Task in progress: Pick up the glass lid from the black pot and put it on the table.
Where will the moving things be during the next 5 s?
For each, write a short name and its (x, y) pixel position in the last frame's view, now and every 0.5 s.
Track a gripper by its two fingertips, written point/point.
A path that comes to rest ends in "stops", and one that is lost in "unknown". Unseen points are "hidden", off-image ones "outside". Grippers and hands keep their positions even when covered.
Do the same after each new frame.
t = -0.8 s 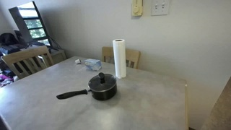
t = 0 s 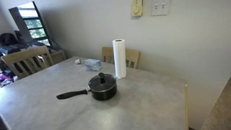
gripper: outside outside (15, 56)/outside (35, 63)/(11, 56) (49, 66)/(18, 65) (79, 62)/(55, 65) (86, 64)/(65, 68) (97, 67)/(82, 72) (106, 68)/(92, 73) (102, 76)/(87, 80) (103, 76)/(88, 80)

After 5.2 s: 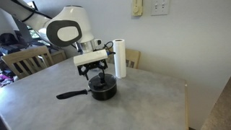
glass lid with black knob: (102, 82) (102, 82) (105, 81) (104, 80) (98, 76) (85, 76) (71, 81) (64, 87) stops
gripper: (103, 75)/(89, 80) (108, 77)/(94, 82) (108, 78)/(100, 80) (107, 77)/(101, 79) (104, 72)/(98, 74) (84, 72)/(78, 73) (70, 78)/(66, 78) (64, 85)/(61, 84) (62, 85)/(59, 84) (64, 81)/(57, 79) (58, 66)/(47, 66)

